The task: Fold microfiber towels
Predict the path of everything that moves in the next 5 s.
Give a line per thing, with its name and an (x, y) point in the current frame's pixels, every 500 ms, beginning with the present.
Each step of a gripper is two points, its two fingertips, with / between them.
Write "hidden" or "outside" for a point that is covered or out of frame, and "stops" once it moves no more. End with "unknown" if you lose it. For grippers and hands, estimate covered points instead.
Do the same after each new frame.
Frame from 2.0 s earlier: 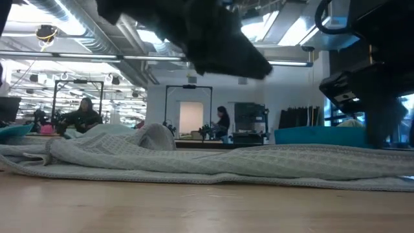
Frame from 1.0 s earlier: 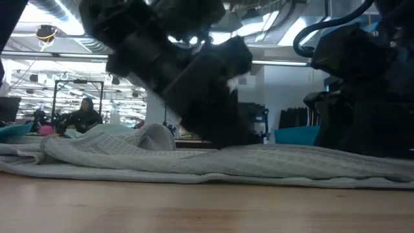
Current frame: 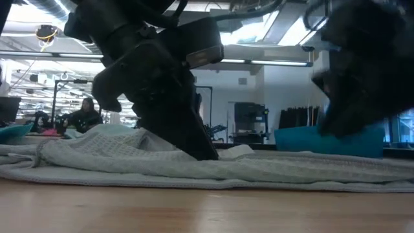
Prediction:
gray waffle microfiber towel: (213, 168) (213, 168) (213, 167) (213, 166) (212, 164) (208, 164) (202, 163) (199, 163) (223, 164) (242, 164) (243, 164)
robot's left gripper: (215, 159)/(214, 162) (219, 155)/(219, 158) (203, 166)/(201, 170) (171, 164)/(167, 168) (140, 144)/(135, 148) (107, 152)/(101, 157) outside (75, 72)/(64, 66) (133, 101)/(131, 104) (171, 118)/(172, 123) (190, 122)/(190, 126)
robot's right gripper: (336, 138)/(320, 135) (253, 138)/(247, 136) (237, 165)/(234, 162) (244, 174)/(241, 170) (244, 174)/(242, 170) (245, 175)/(242, 170) (244, 175)/(241, 170) (244, 174)/(241, 170) (262, 147)/(259, 145) (306, 167)/(298, 166) (280, 133)/(275, 133)

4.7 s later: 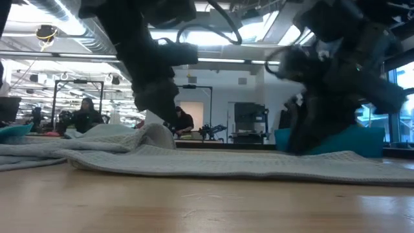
robot's left gripper: (176, 122)/(177, 127) (197, 124)/(194, 129) (180, 127)/(176, 127) (150, 132)/(147, 128) (145, 154)/(140, 150) (145, 150)/(140, 146) (150, 150)/(145, 145) (154, 159)/(149, 155) (134, 159)/(129, 153) (140, 156)/(135, 150) (138, 153)/(133, 146)
robot's right gripper: (295, 154)/(287, 152) (277, 128)/(272, 127) (324, 99)/(312, 103) (335, 117)/(320, 118) (335, 123)/(320, 124) (335, 123)/(320, 124) (334, 122)/(318, 122) (334, 122)/(319, 123) (337, 126)/(322, 126) stops

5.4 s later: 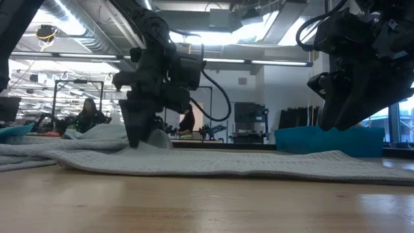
gray waffle microfiber towel: (234, 163) (234, 163) (230, 159) (233, 154) (241, 150) (255, 157) (256, 158) (255, 157) (254, 155) (264, 151) (275, 146)
robot's left gripper: (137, 153)/(133, 147) (137, 150)/(136, 148) (147, 131)/(147, 131) (176, 111)/(176, 111) (211, 95)/(211, 95) (220, 90)/(220, 90) (219, 89)/(219, 89) (220, 89)/(220, 89) (222, 88)/(222, 88) (223, 88)/(223, 88) (233, 74)/(233, 74)
robot's right gripper: (338, 127)/(323, 127) (338, 127)/(323, 127) (335, 123)/(320, 124) (275, 42)/(263, 49) (225, 86)/(203, 79) (235, 108)/(206, 93) (230, 133)/(200, 112) (210, 147)/(184, 122) (184, 140)/(170, 122) (176, 131)/(173, 128) (197, 108)/(196, 107)

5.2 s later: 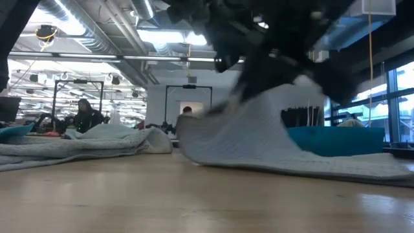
gray waffle microfiber towel: (279, 144) (296, 146) (311, 138) (329, 134) (342, 141) (344, 150) (343, 158) (342, 164) (341, 163) (342, 162) (345, 160)
robot's left gripper: (253, 53)/(253, 52) (283, 50)/(283, 50) (305, 43)/(305, 43) (318, 45)/(318, 45) (327, 69)/(327, 69) (324, 72)/(326, 68) (279, 67)/(280, 62) (270, 97)/(270, 94) (240, 135)/(240, 134) (236, 138)/(235, 139) (236, 138)/(235, 139)
robot's right gripper: (231, 101)/(230, 101) (293, 121)/(292, 121) (329, 116)/(328, 115) (362, 111)/(361, 110) (385, 145)/(381, 143) (400, 146)/(371, 133) (412, 106)/(379, 93) (360, 122)/(345, 109) (342, 165)/(332, 155) (344, 153)/(342, 152) (377, 135)/(375, 133)

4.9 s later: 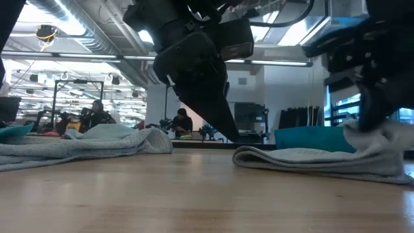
gray waffle microfiber towel: (346, 159) (342, 162) (342, 163) (342, 163) (342, 163) (347, 163) (356, 163) (363, 163) (369, 164) (335, 179) (321, 183)
robot's left gripper: (236, 138)/(235, 139) (231, 137)/(231, 138) (273, 91)/(275, 87) (232, 123)/(235, 106) (235, 156)/(252, 126) (260, 179)/(283, 150) (281, 175)/(306, 151) (291, 181)/(311, 167) (306, 186)/(320, 178) (265, 186)/(265, 186) (236, 177)/(236, 177)
robot's right gripper: (364, 128)/(363, 128) (379, 108)/(373, 97) (380, 54)/(379, 62) (391, 89)/(382, 98) (387, 99)/(377, 102) (398, 97)/(384, 101) (385, 99)/(374, 102) (371, 128)/(366, 127) (361, 128)/(356, 127) (372, 133)/(361, 135) (363, 121)/(349, 137)

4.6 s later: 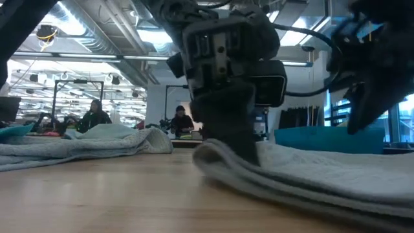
gray waffle microfiber towel: (327, 183) (320, 183) (310, 164) (315, 152) (316, 137) (314, 118) (315, 125) (316, 132) (306, 129) (280, 111) (257, 89)
robot's left gripper: (238, 184)/(238, 183) (241, 168)/(241, 168) (257, 120)/(257, 120) (278, 81)/(278, 81) (269, 73)/(269, 73) (280, 44)/(280, 44) (252, 72)/(252, 72) (244, 89)/(243, 90) (215, 57)/(216, 57) (206, 59)/(208, 58) (193, 99)/(195, 102)
robot's right gripper: (363, 127)/(352, 133) (352, 124)/(338, 135) (299, 108)/(282, 119) (296, 110)/(267, 126) (287, 92)/(256, 104) (307, 86)/(267, 100) (316, 104)/(313, 105) (312, 91)/(311, 92) (312, 96)/(311, 97) (267, 68)/(267, 69) (257, 57)/(258, 57)

